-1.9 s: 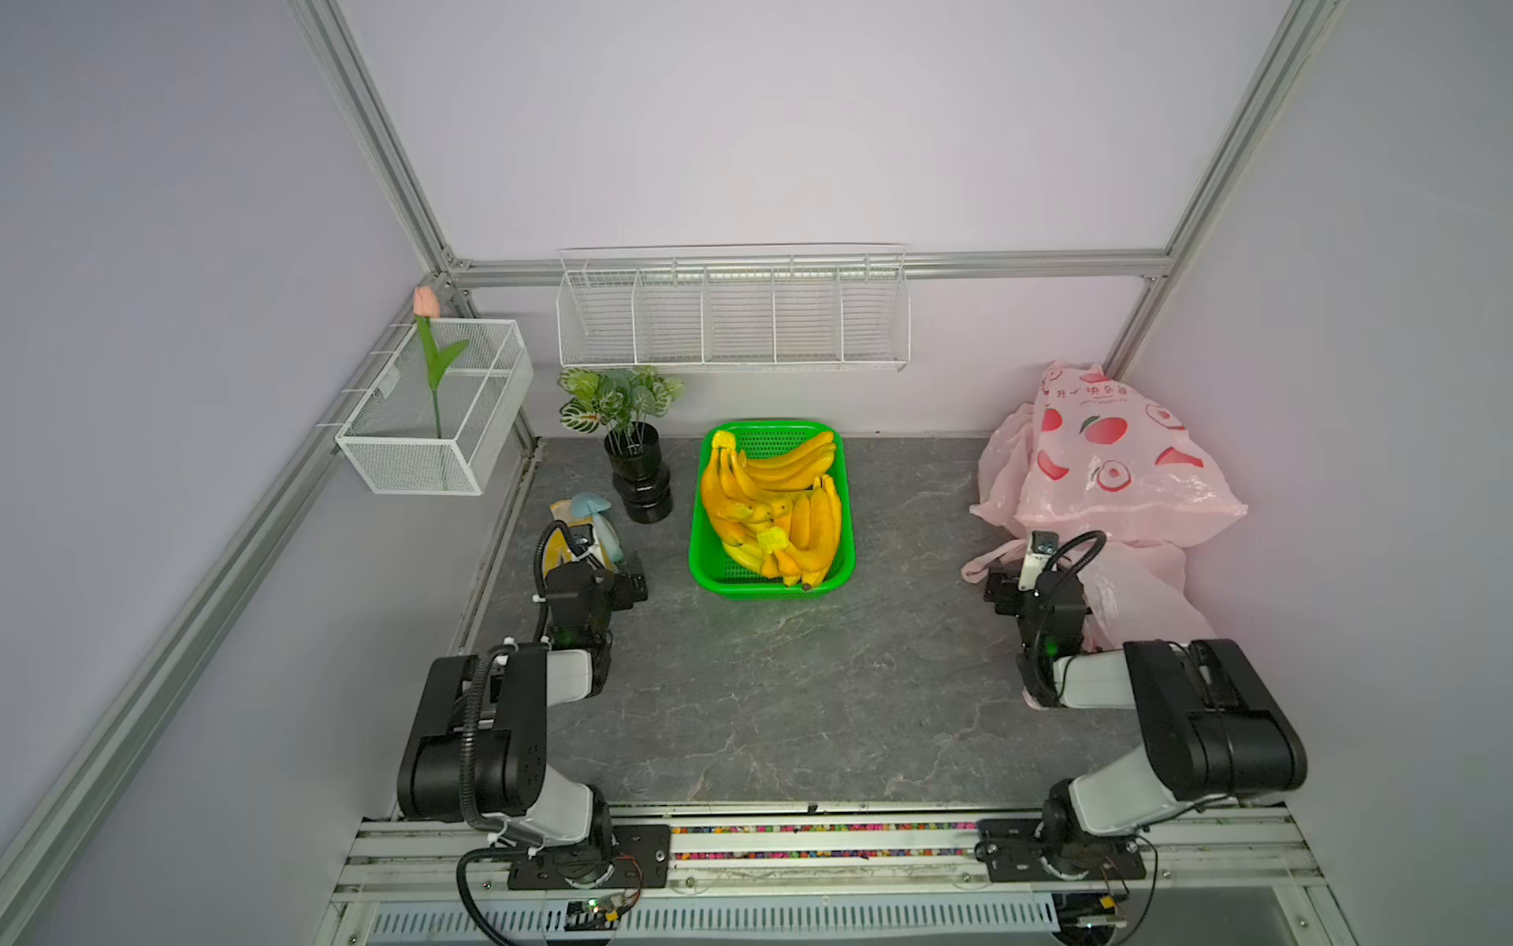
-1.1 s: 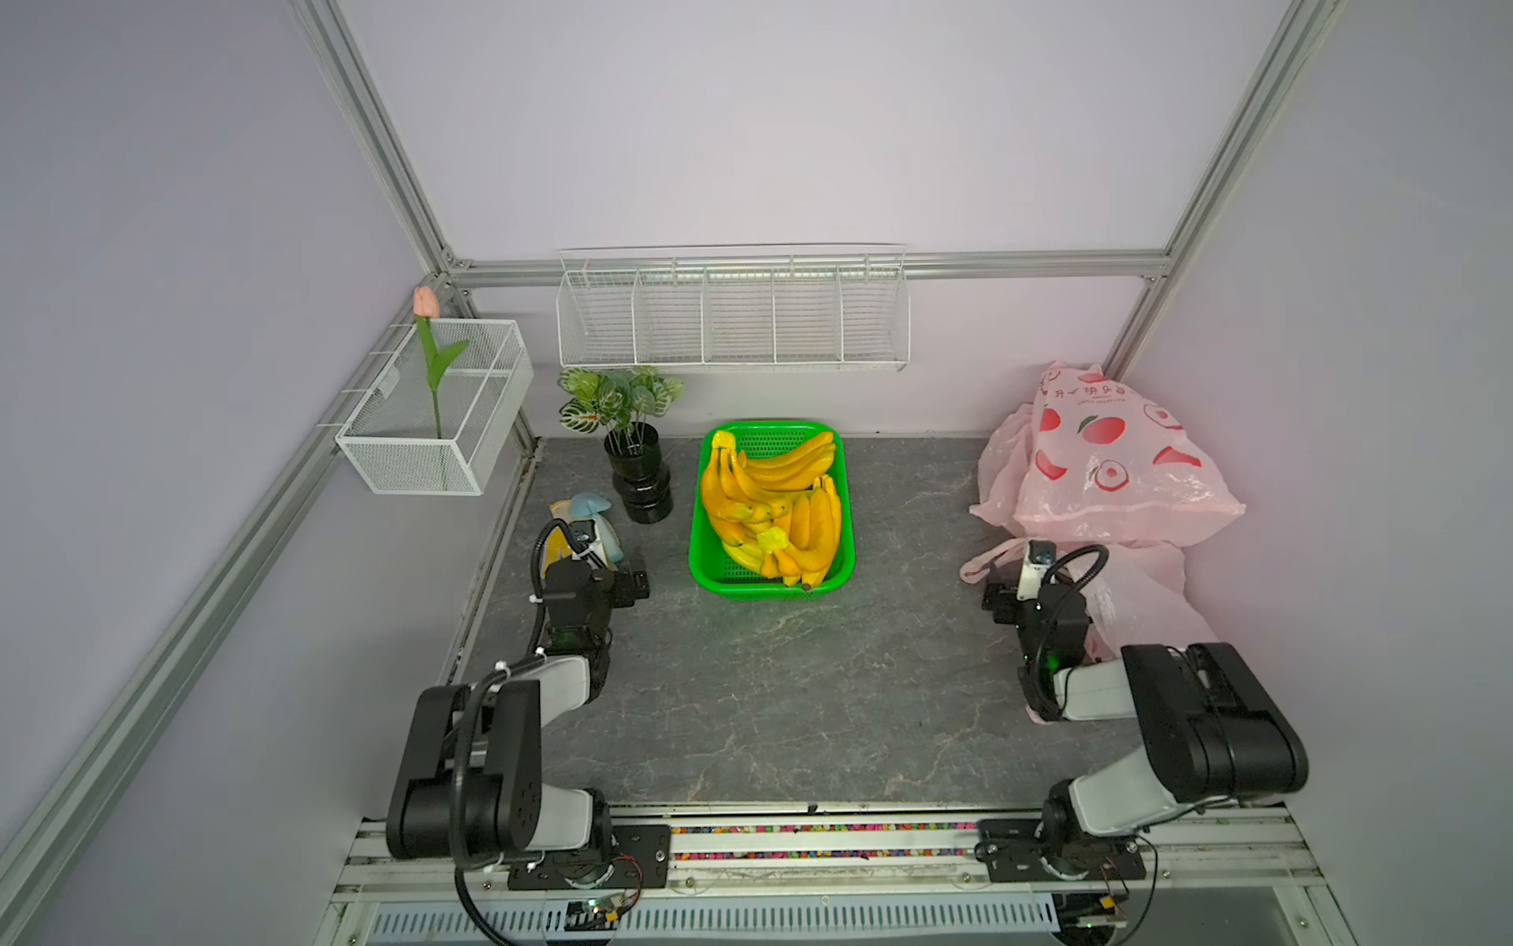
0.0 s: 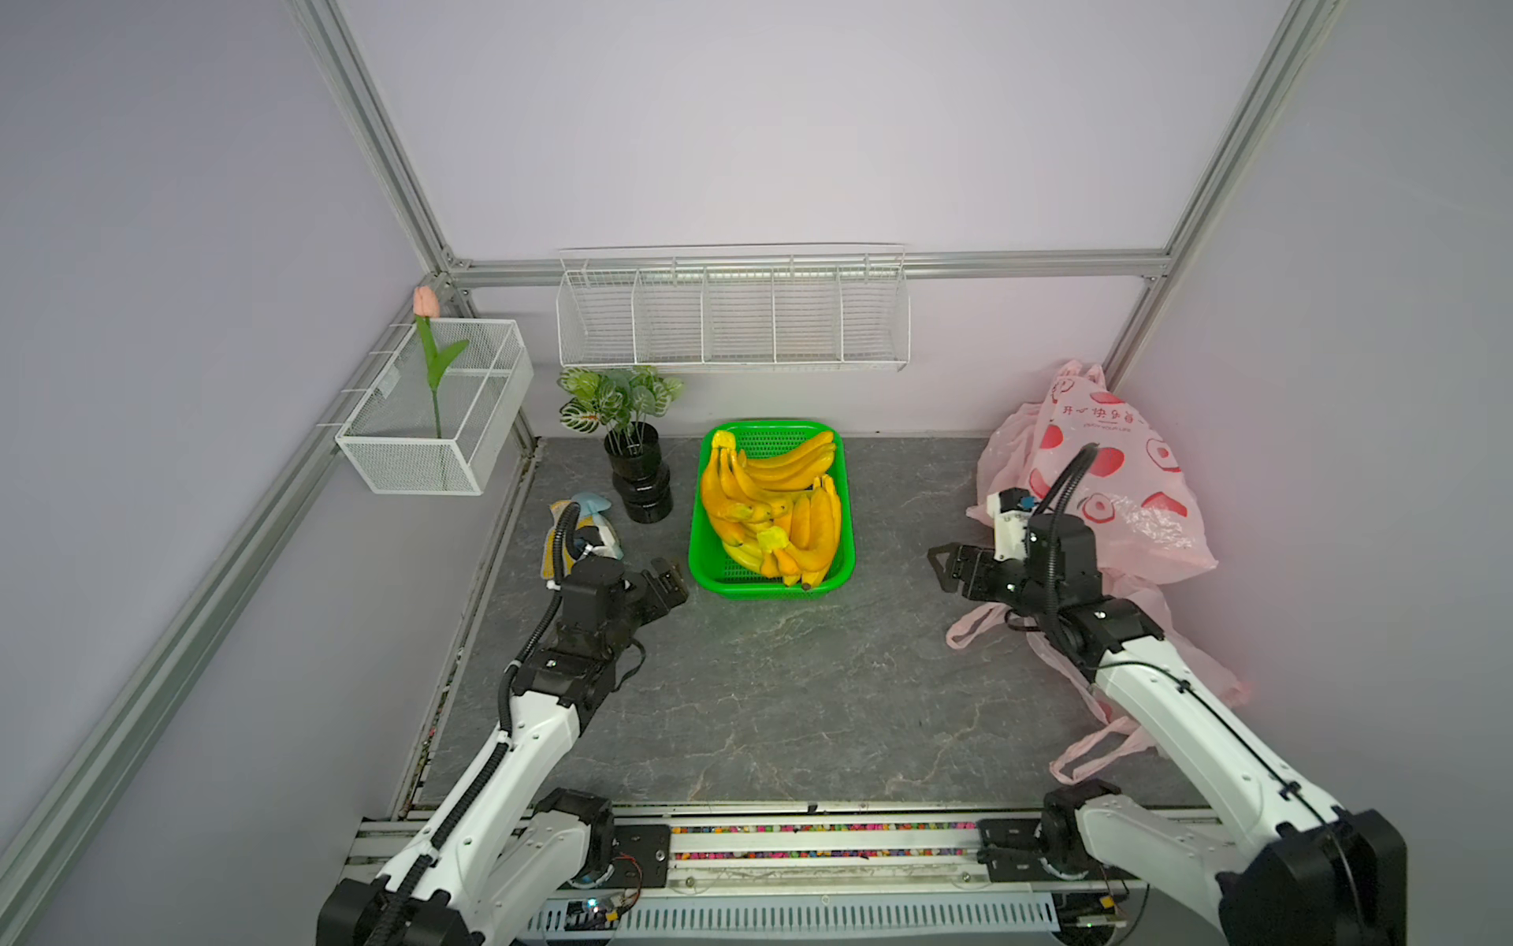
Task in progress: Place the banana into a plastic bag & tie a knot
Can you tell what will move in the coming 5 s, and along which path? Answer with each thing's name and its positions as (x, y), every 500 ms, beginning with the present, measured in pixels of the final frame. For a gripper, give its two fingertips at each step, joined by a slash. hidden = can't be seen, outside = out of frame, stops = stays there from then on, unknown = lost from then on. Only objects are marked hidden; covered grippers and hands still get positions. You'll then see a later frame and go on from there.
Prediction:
plain pink plastic bag: (1130, 665) (1118, 667) (1127, 662) (1095, 663) (1047, 678) (1057, 695) (1052, 690) (991, 670) stops
fruit-printed pink plastic bag: (1106, 482) (1104, 485) (1101, 485) (1104, 488) (1114, 499) (1128, 518) stops
robot's left gripper: (623, 586)/(675, 560) (646, 570)/(697, 553) (666, 576)/(719, 562) (680, 576)/(735, 567) (674, 577)/(730, 569) (670, 576)/(728, 570) (669, 577)/(728, 570) (702, 548)/(761, 544) (753, 564)/(812, 551) (756, 549)/(808, 536) (767, 545)/(799, 538)
robot's right gripper: (932, 549)/(976, 555) (1013, 518)/(1072, 532) (1066, 594)/(1123, 628) (971, 620)/(1014, 648) (941, 586)/(993, 599) (951, 640)/(1012, 645) (976, 630)/(980, 630) (938, 586)/(940, 586) (929, 586)/(931, 586) stops

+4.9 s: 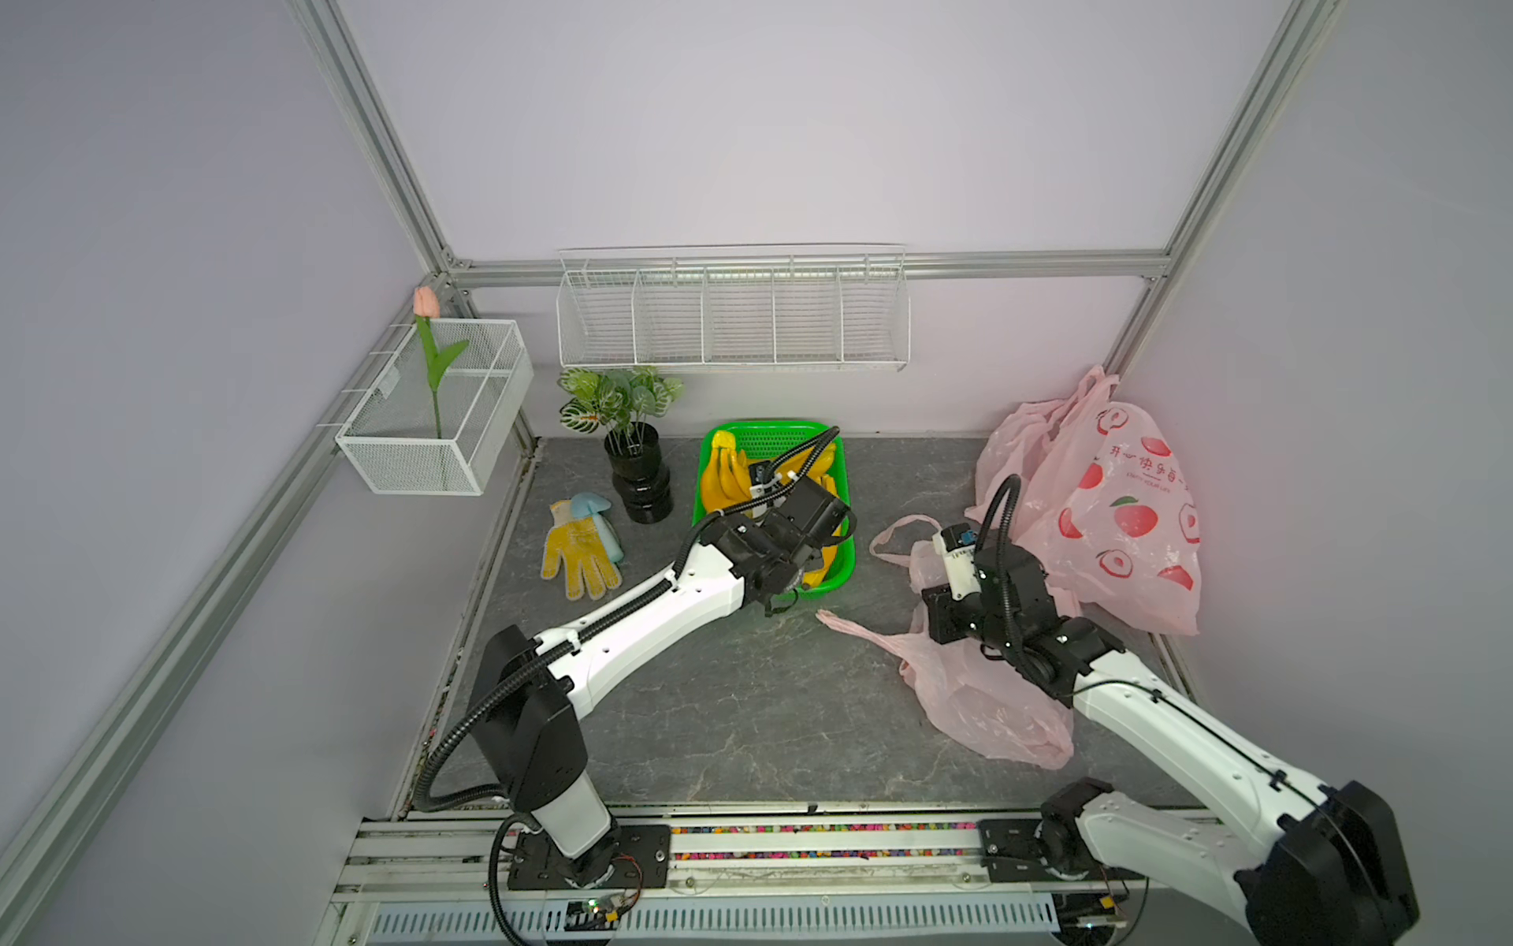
yellow banana bunch: (778, 539) (796, 581) (814, 623) (832, 665) (817, 614) (801, 563) (813, 567) (823, 585) (830, 601) (857, 617) (887, 634)
robot's left gripper: (766, 545)/(800, 537) (778, 535)/(804, 531) (783, 533)/(807, 535) (790, 574)/(802, 580) (767, 552)/(776, 554) (724, 500)/(734, 500) (735, 498)/(743, 498) (765, 532)/(772, 534) (762, 533)/(769, 534) (810, 548)/(816, 550) (845, 548)/(851, 550)

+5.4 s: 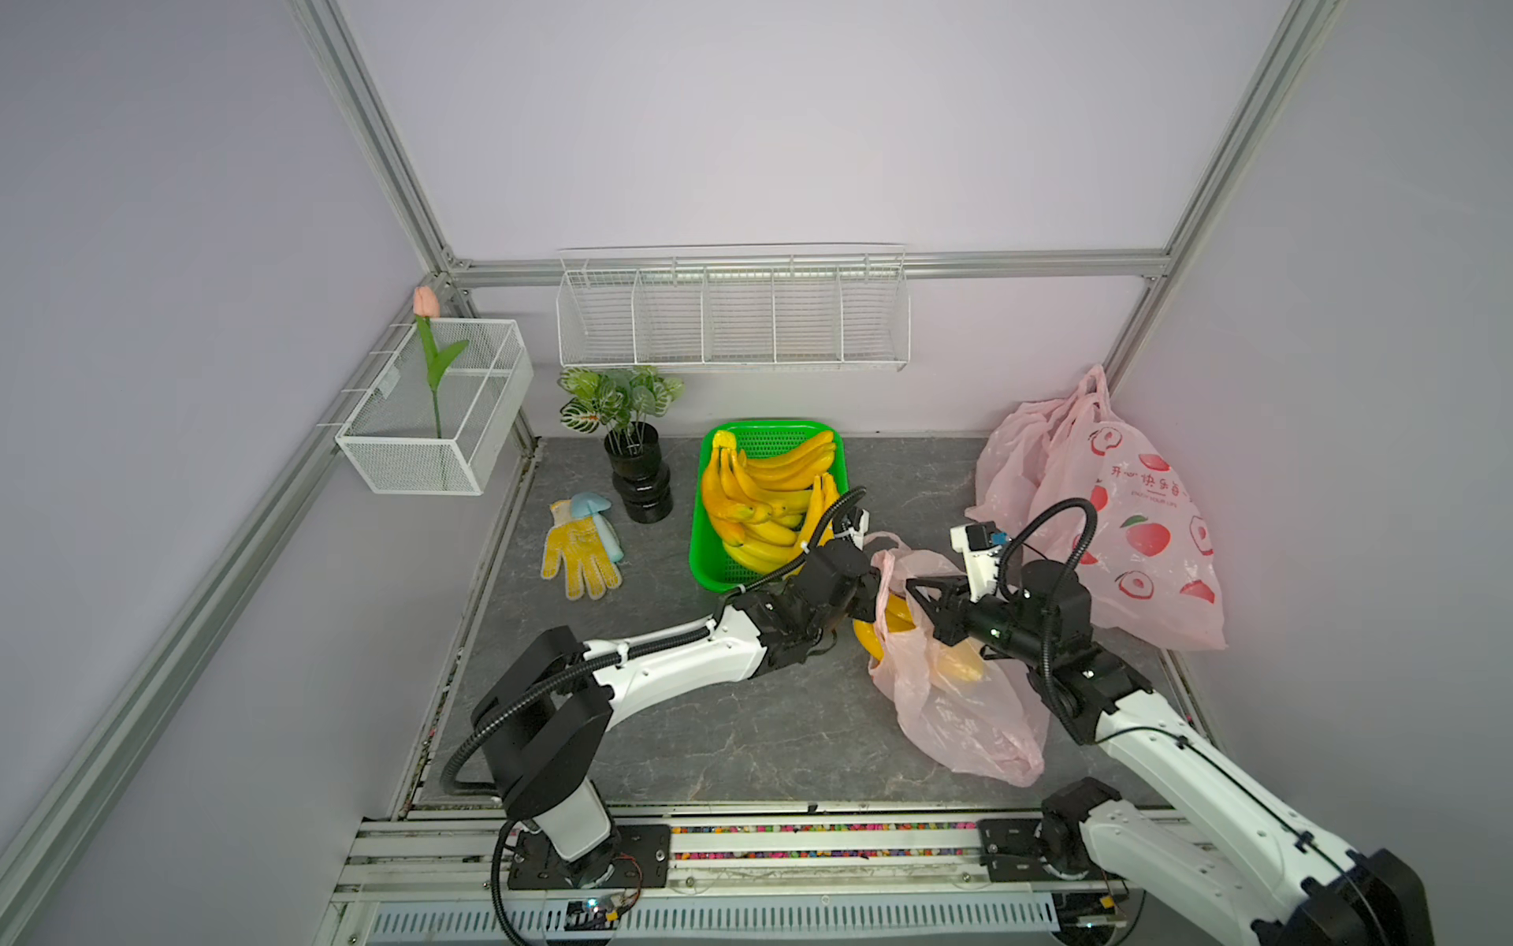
yellow banana bunch: (915, 643) (932, 662) (949, 680) (955, 686) (957, 686) (957, 686) (957, 686) (957, 685) (956, 681) stops
yellow banana bunch: (738, 487) (738, 487) (738, 487) (738, 487) (738, 487) (738, 487) (738, 487) (744, 491) (750, 497) (751, 504) (792, 541)
robot's left gripper: (867, 565)/(873, 567) (895, 600)/(904, 603) (883, 610)/(918, 621) (851, 594)/(901, 609) (722, 489)/(784, 485) (681, 466)/(732, 460) (700, 449)/(745, 451) (715, 450)/(742, 454) (707, 444)/(713, 444) (679, 451)/(685, 450) (732, 497)/(739, 497)
robot's right gripper: (907, 579)/(907, 579) (918, 579)/(919, 579) (932, 586)/(934, 586) (936, 592)/(937, 592) (931, 602)/(933, 602) (929, 605)/(930, 604) (926, 606)/(928, 606) (925, 606)/(926, 606) (917, 593)/(918, 593) (886, 583)/(887, 582) (889, 607)/(890, 606)

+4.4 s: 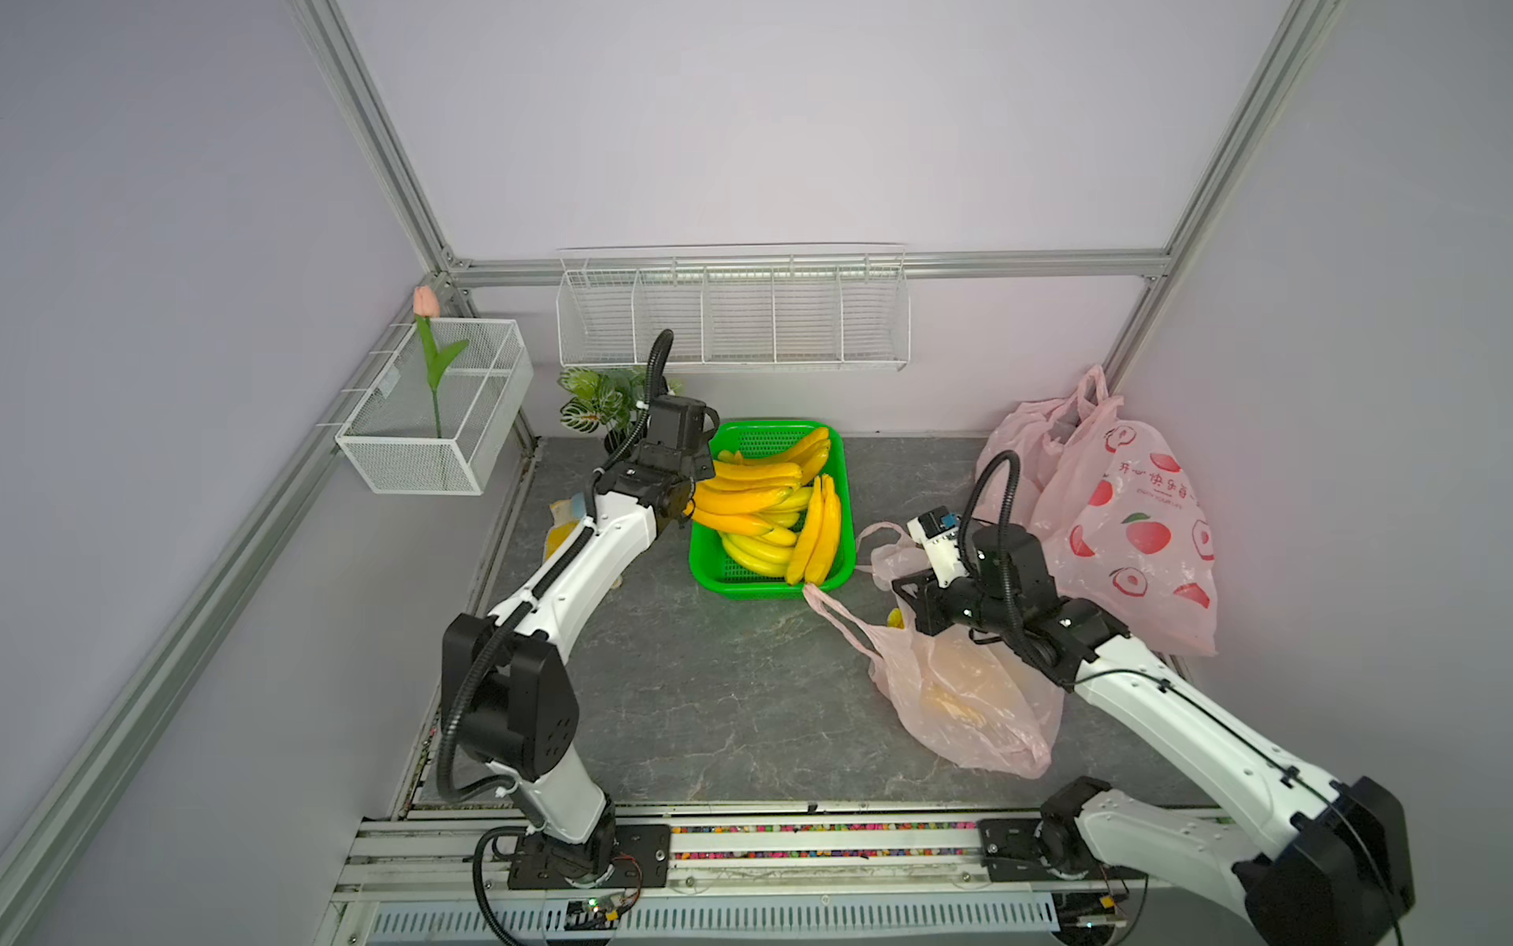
plain pink plastic bag: (965, 669) (965, 678) (965, 682) (965, 679) (969, 679) (980, 679) (989, 680) (993, 683) (999, 682) (983, 677) (966, 671)
yellow banana bunch: (948, 672) (948, 673) (950, 676) (954, 680) (961, 686) (978, 698) (993, 709) (1005, 716) (1014, 721) (1001, 717) (989, 713)
yellow banana bunch: (742, 497) (784, 534) (827, 572) (866, 602) (891, 614) (915, 624) (939, 633) (961, 644) (973, 653) (955, 645) (936, 637)
robot's left gripper: (675, 448)/(682, 446) (723, 492)/(730, 492) (752, 500)/(759, 500) (798, 524)/(806, 525) (823, 530)/(830, 531) (855, 546)/(863, 547) (849, 541)/(856, 540) (855, 524)/(862, 524) (894, 561)/(901, 561) (895, 568)/(902, 568) (837, 548)/(843, 547)
robot's right gripper: (894, 581)/(895, 581) (891, 601)/(892, 600) (911, 589)/(913, 588) (912, 589)/(913, 589) (921, 584)/(922, 584) (927, 578)/(928, 578) (944, 580)/(944, 580) (939, 583)/(940, 583) (948, 573)/(949, 573) (958, 587)/(958, 587) (918, 581)/(918, 581)

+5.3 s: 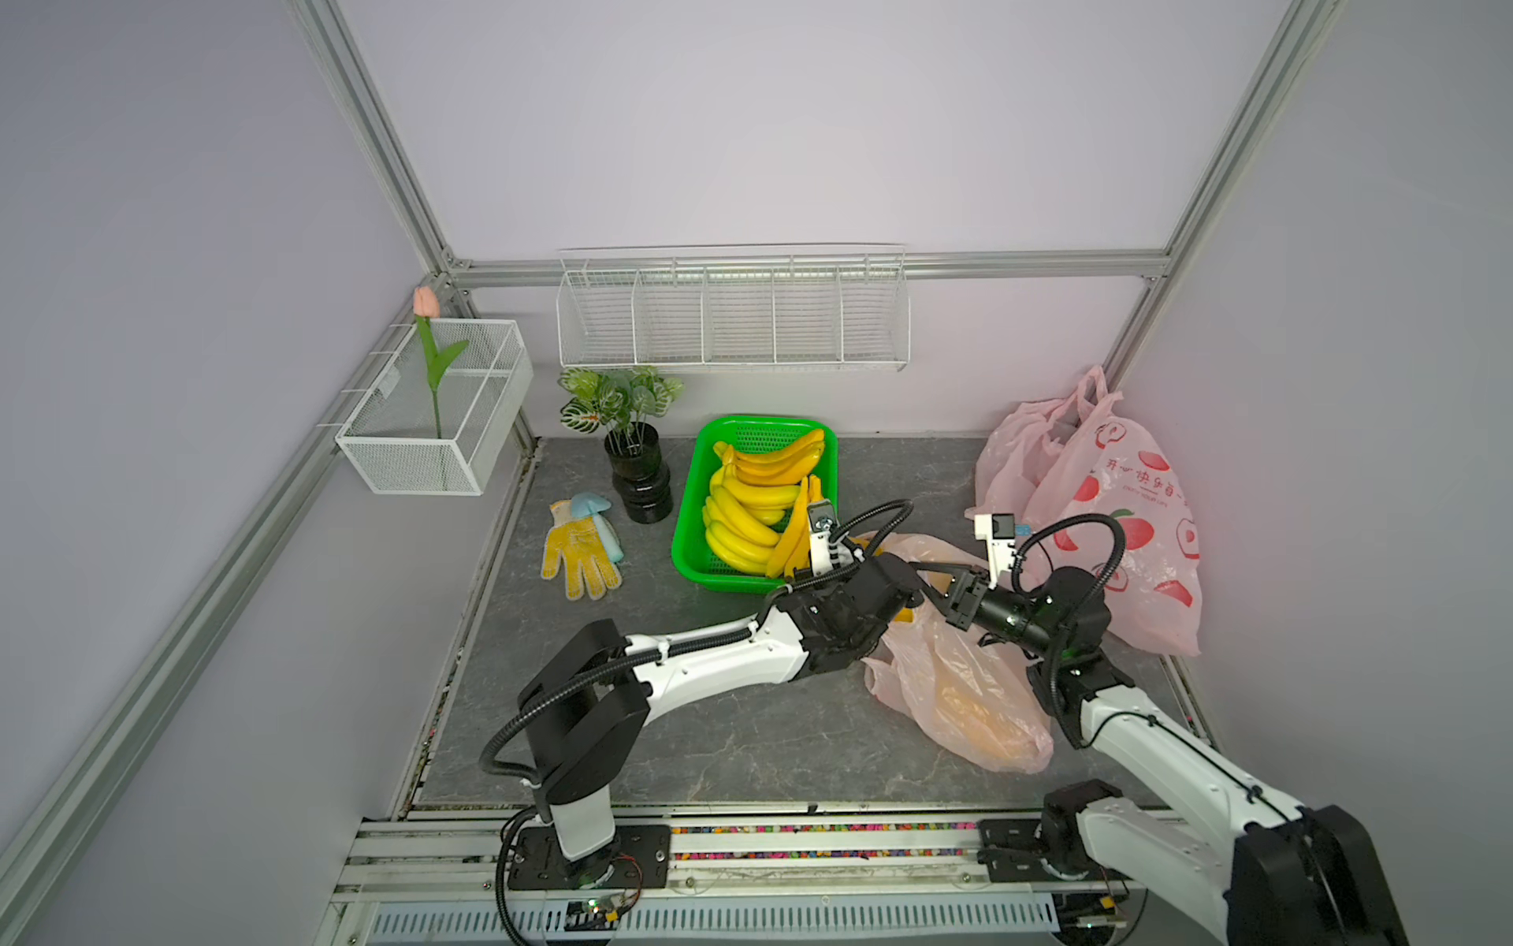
plain pink plastic bag: (957, 665) (967, 683) (974, 688) (974, 691) (976, 692) (976, 693) (974, 688) (939, 623) (914, 585) (899, 580) (898, 575)
fruit-printed pink plastic bag: (1116, 527) (1118, 530) (1123, 532) (1123, 532) (1126, 534) (1131, 536) (1130, 537) (1121, 529) (1117, 522) (1123, 538) (1127, 567)
yellow banana bunch: (979, 709) (991, 731) (995, 738) (995, 740) (995, 742) (995, 743) (1000, 738) (952, 661) (918, 617) (895, 618) (885, 613)
yellow banana bunch: (931, 634) (953, 660) (953, 648) (943, 636) (937, 629) (934, 624) (929, 622) (900, 600) (879, 582) (876, 571) (875, 566)
robot's left gripper: (821, 537)/(828, 536) (880, 561)/(887, 560) (900, 587)/(913, 587) (866, 592)/(903, 594) (856, 534)/(901, 551) (863, 541)/(893, 557) (856, 545)/(857, 546) (833, 493)/(834, 494) (811, 465)/(813, 465) (819, 470)/(820, 470) (817, 476)/(818, 476)
robot's right gripper: (907, 563)/(907, 563) (917, 572)/(917, 571) (935, 578)/(935, 578) (938, 588)/(938, 588) (942, 595)/(943, 595) (944, 596)/(945, 596) (956, 592)/(956, 592) (970, 541)/(970, 541) (932, 490)/(942, 493) (914, 557)/(959, 541) (846, 657)/(893, 613)

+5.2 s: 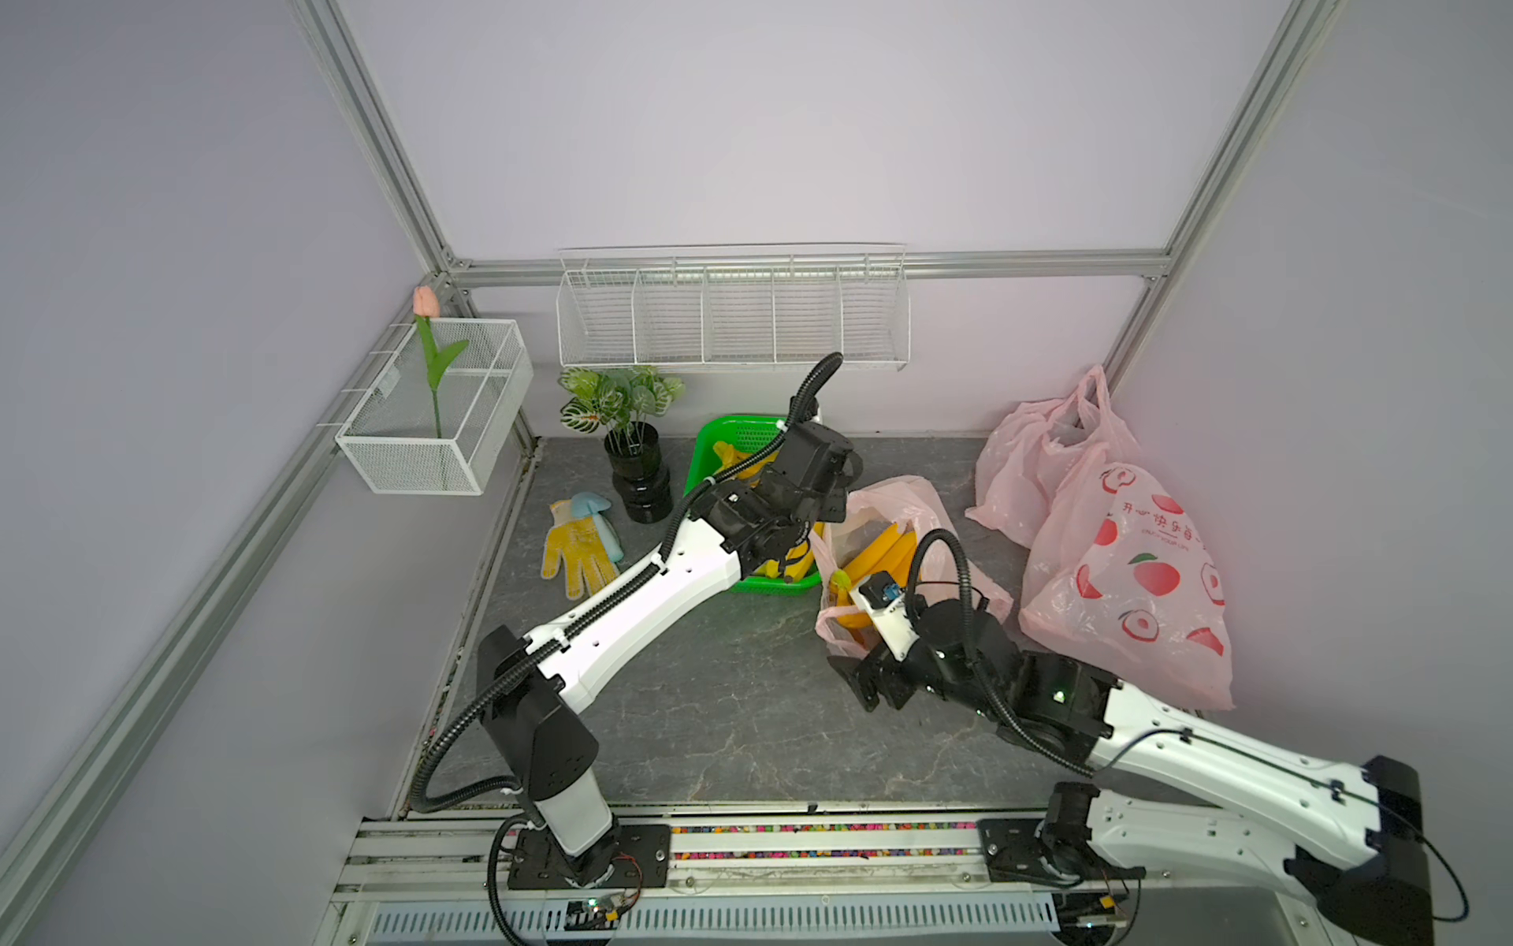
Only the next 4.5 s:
fruit-printed pink plastic bag: (1128, 577) (1133, 600) (1137, 606) (1144, 610) (1142, 610) (1140, 610) (1138, 611) (1133, 616) (1131, 624) (1138, 633)
yellow banana bunch: (884, 610) (896, 605) (884, 611) (901, 605) (900, 603) (899, 601) (902, 595) (907, 576) (922, 566) (939, 568)
robot's left gripper: (818, 476)/(819, 476) (822, 480)/(823, 480) (814, 478)/(816, 478) (815, 466)/(816, 466) (814, 466)/(815, 466) (814, 469)/(815, 469) (813, 474)/(814, 474) (799, 429)/(800, 429) (780, 421)/(782, 421) (760, 528)/(801, 536)
robot's right gripper: (827, 653)/(873, 609) (800, 618)/(826, 598) (869, 579)/(870, 578) (826, 652)/(859, 620) (816, 659)/(860, 611) (820, 640)/(864, 591) (831, 626)/(865, 587) (969, 522)/(975, 520) (1042, 475)/(1044, 475) (1024, 493)/(1025, 493)

